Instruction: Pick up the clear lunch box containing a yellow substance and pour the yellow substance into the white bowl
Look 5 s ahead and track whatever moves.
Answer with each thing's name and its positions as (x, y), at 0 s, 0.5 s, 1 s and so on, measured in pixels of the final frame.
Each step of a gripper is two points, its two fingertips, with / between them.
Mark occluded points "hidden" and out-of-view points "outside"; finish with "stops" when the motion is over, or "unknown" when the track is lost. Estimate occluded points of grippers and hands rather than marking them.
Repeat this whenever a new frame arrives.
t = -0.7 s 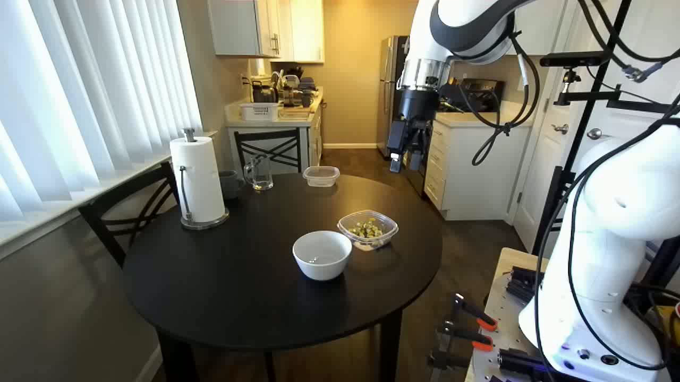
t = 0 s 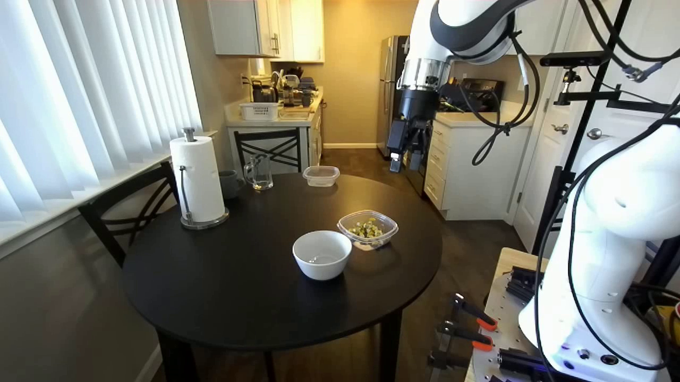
clear plastic lunch box: (368, 229) (368, 229) (368, 229) (368, 229) (368, 230) (370, 230) (372, 229) (374, 228) (364, 221) (350, 212) (343, 211)
yellow wrapped candies: (367, 229) (367, 229) (367, 229) (367, 229) (367, 230) (368, 232) (369, 232) (371, 233) (364, 229) (355, 223) (352, 227)
black robot gripper: (394, 172)/(414, 169) (374, 181)/(397, 178) (355, 192)/(382, 190) (350, 216)/(376, 210) (345, 230)/(370, 222) (344, 233)/(365, 226) (346, 231)/(359, 227) (348, 229)/(354, 227) (343, 213)/(348, 212) (337, 193)/(342, 193) (331, 190)/(335, 191)

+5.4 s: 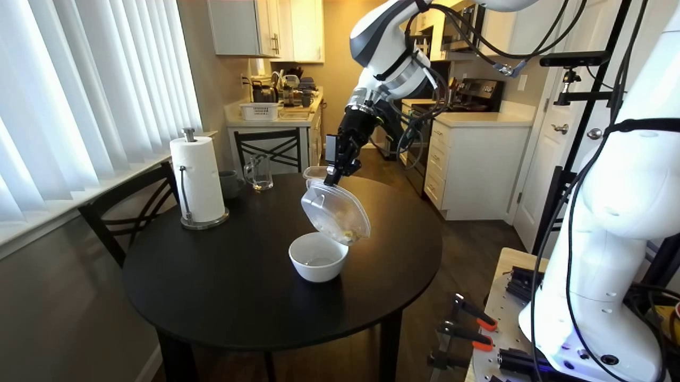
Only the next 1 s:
clear plastic lunch box: (336, 213) (329, 205) (312, 202)
yellow wrapped candies: (343, 231) (329, 231) (316, 237)
black robot gripper: (326, 187)/(330, 188) (323, 174)/(327, 175) (310, 169)/(314, 170)

